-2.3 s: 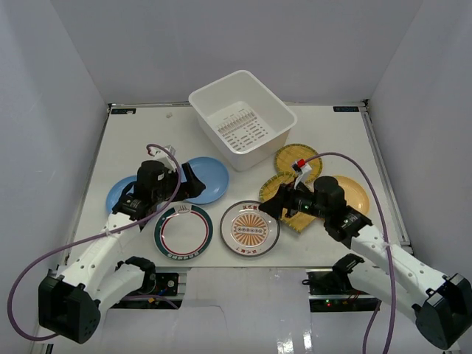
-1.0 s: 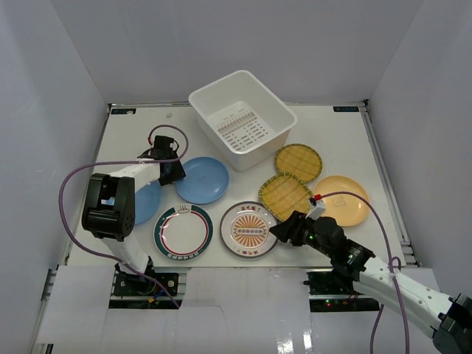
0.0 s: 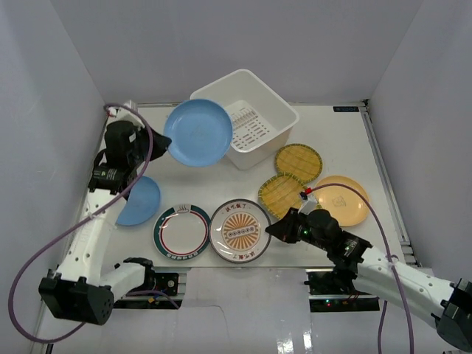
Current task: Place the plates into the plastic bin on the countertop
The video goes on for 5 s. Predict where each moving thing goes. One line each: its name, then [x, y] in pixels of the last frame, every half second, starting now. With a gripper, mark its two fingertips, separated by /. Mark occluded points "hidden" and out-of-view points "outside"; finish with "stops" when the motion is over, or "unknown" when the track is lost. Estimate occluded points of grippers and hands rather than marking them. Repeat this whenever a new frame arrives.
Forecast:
white plastic bin: [245, 119] [240, 120] [236, 121] stops
blue plate: [198, 133] [209, 132] [220, 132] [227, 130] stops
plate with orange sunburst pattern: [240, 231] [242, 186] [245, 142] [244, 118] [237, 133] stops
white plate with green and red rim: [183, 232] [183, 232] [183, 232] [183, 232] [183, 232] [183, 232] [183, 232] [199, 211] [227, 112] [234, 117] [235, 131]
blue plate: [133, 200] [133, 200] [133, 200] [133, 200] [133, 200] hidden [133, 200] [133, 200] [150, 188] [170, 140] [205, 107]
robot's left gripper: [171, 139]/[171, 139] [213, 99]/[213, 99] [209, 105]/[229, 99] [176, 152]/[196, 146] [155, 217]/[175, 204] [146, 223]/[165, 206] [142, 233]/[154, 211] [141, 232]/[147, 208] [143, 212]/[144, 212] [150, 184]/[150, 184] [188, 116]/[188, 116]
robot's right gripper: [266, 228]/[266, 228] [279, 175]/[279, 175] [299, 123]/[299, 123] [265, 115]/[265, 115] [244, 112]/[259, 115] [219, 214]/[231, 209] [206, 229]/[213, 228] [223, 222]/[223, 222] [255, 111]/[255, 111] [254, 119]/[258, 119] [266, 117]/[269, 117]

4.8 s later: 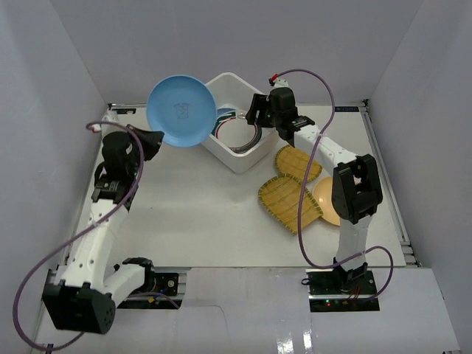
blue plate: [181, 111] [235, 103] [230, 123] [231, 125] [231, 125] [231, 125] [231, 125] [232, 128] [231, 129] stops
round woven bamboo plate: [299, 163] [299, 163] [299, 163] [299, 163] [302, 159] [310, 145] [263, 98] hidden hidden hidden hidden
fan-shaped woven bamboo plate: [290, 203] [290, 203] [290, 203] [290, 203] [290, 203] [284, 220] [246, 175] [219, 117] [222, 118] [227, 123] [231, 127]
robot's left gripper: [162, 133]/[162, 133] [211, 111]/[211, 111] [205, 111]/[226, 104] [238, 199]/[256, 200] [256, 211]/[274, 207] [266, 208]/[266, 208] [224, 170]/[224, 170] [191, 114]/[191, 114] [211, 105]/[211, 105] [209, 111]/[226, 102] [223, 105]/[241, 105]
robot's right gripper: [247, 115]/[263, 117] [311, 153]/[316, 155] [324, 164]/[333, 171] [315, 161]/[320, 165] [322, 155]/[323, 155] [330, 144]/[330, 145] [291, 92]/[291, 92] [243, 115]/[252, 117] [293, 115]/[301, 117] [342, 171]/[362, 185] [361, 206]/[376, 228]

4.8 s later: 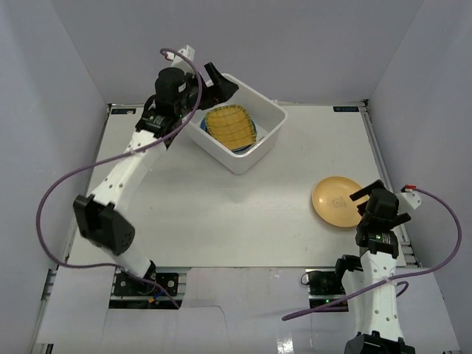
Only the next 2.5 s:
yellow-orange plate: [341, 201] [339, 201] [304, 111] [255, 111] [238, 118] [238, 119]
robot's left gripper: [217, 93]/[237, 87] [204, 164]/[222, 170] [178, 179]/[201, 183] [171, 180]/[195, 181] [165, 179]/[190, 178] [163, 170]/[187, 167]
robot's right gripper: [363, 193]/[379, 214] [356, 222]/[356, 223] [342, 131]/[342, 131] [260, 95]/[260, 95] [240, 106]/[261, 108] [286, 146]/[308, 141]

